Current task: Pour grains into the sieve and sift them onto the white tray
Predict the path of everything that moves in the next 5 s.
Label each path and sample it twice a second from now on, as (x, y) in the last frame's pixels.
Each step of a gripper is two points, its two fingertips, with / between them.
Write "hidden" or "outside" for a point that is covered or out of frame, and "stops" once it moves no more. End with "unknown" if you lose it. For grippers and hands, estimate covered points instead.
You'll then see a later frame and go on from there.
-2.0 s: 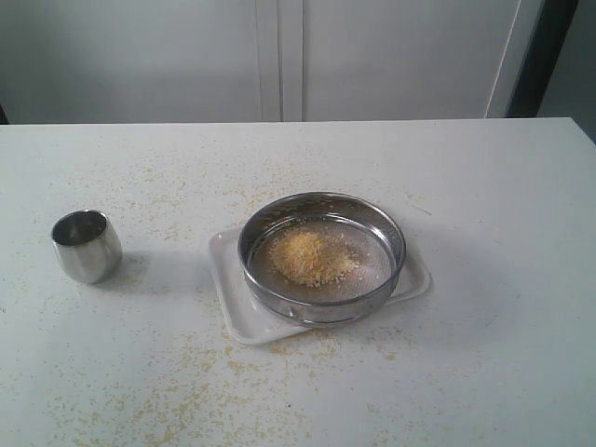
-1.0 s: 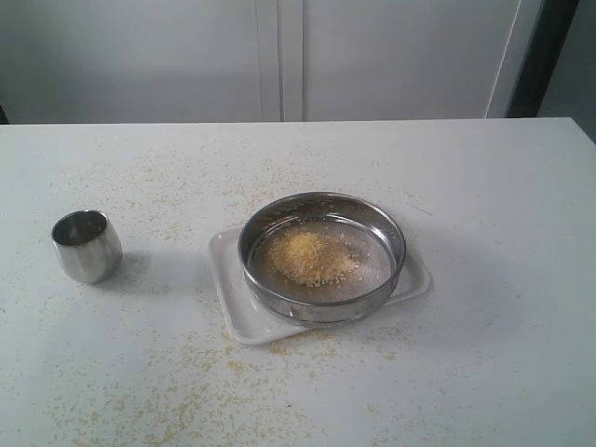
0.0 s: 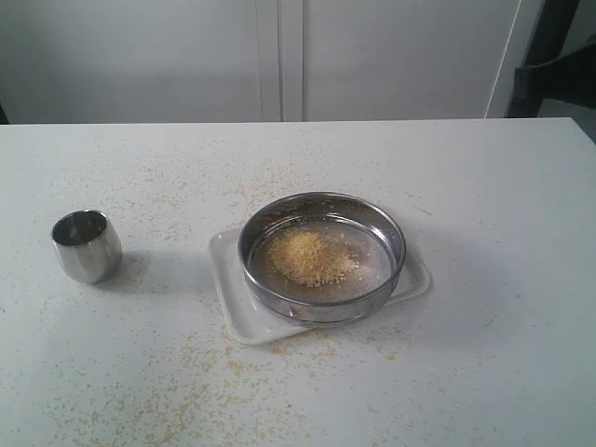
round metal sieve: (321, 258) (321, 258) (321, 258) (321, 258) (321, 258) (321, 258) (318, 259) (316, 260) (320, 240) (326, 231) (324, 229)
robot's right gripper: (566, 68)/(567, 68) (478, 162)/(478, 162) (415, 191)/(416, 191) (374, 212)/(412, 194) (373, 227)/(408, 211) (373, 246)/(403, 232) (382, 240)/(387, 237) (374, 230)/(377, 229) (378, 218)/(381, 217) (384, 209)/(387, 209) (378, 207)/(381, 207)

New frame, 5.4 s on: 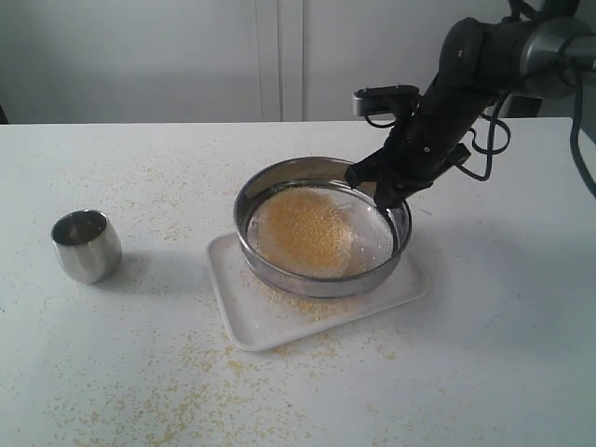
round metal sieve: (322, 227) (317, 232) (312, 237) (313, 239) (316, 226) (321, 216) (319, 217) (317, 218) (312, 232) (307, 246) (307, 239)
robot's right gripper: (378, 209)/(381, 208) (376, 210)/(379, 209) (371, 213)/(374, 212) (372, 206)/(375, 205) (367, 207)/(370, 206) (372, 209)/(375, 209) (373, 212)/(376, 211) (363, 207)/(366, 206) (371, 208)/(374, 207) (362, 213)/(366, 213) (358, 221)/(360, 220)

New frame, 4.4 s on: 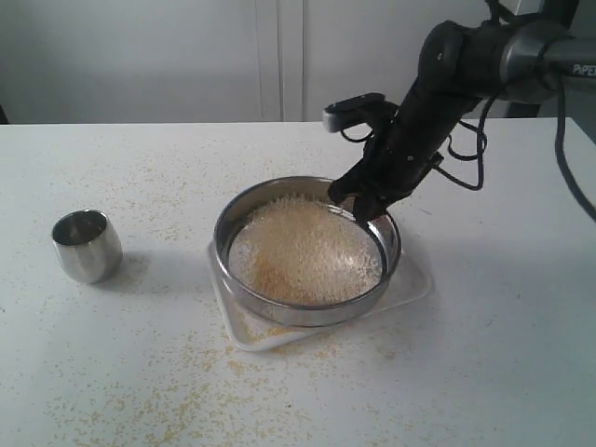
round metal sieve: (307, 251) (308, 225) (310, 243) (313, 248) (308, 242) (304, 242) (306, 228) (307, 230) (305, 231) (292, 229) (297, 226)
robot's right gripper: (360, 217)/(363, 216) (363, 209)/(366, 208) (373, 217)/(376, 216) (361, 219)/(364, 218) (365, 210)/(368, 210) (354, 204)/(357, 203) (368, 209)/(371, 209) (365, 219)/(367, 218) (360, 207)/(363, 206) (353, 210)/(356, 209) (354, 212)/(357, 210)

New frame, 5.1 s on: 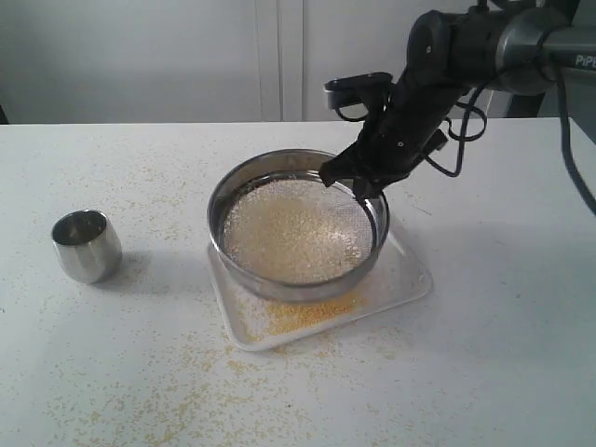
round metal sieve: (298, 225) (301, 259) (307, 245) (313, 229) (306, 246) (307, 245) (309, 237) (282, 238) (213, 277) (144, 316) (97, 347)
robot's right gripper: (355, 203)/(358, 202) (354, 209)/(356, 208) (360, 197)/(363, 197) (378, 224)/(380, 223) (360, 200)/(363, 199) (363, 218)/(366, 217) (370, 215)/(373, 214) (365, 217)/(368, 215) (339, 226)/(342, 225) (229, 253)/(232, 251) (164, 292)/(167, 290)

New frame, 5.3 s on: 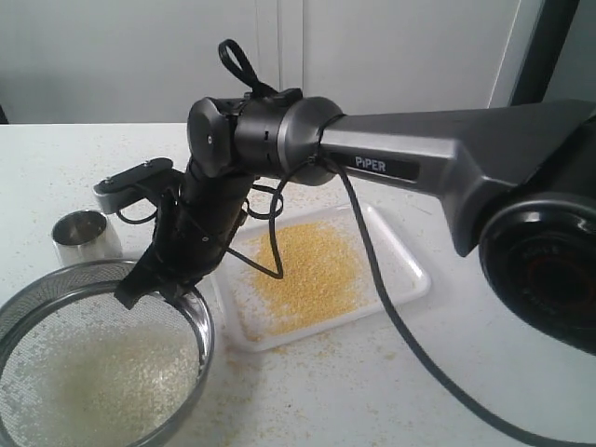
round metal sieve: (98, 360) (115, 358) (124, 349) stops
robot's right gripper: (166, 297)/(169, 295) (185, 302)/(188, 299) (188, 282)/(191, 279) (177, 276)/(198, 253) (235, 253)/(235, 253) (343, 230)/(343, 229) (477, 206)/(477, 206) (542, 184)/(542, 184) outside outside outside

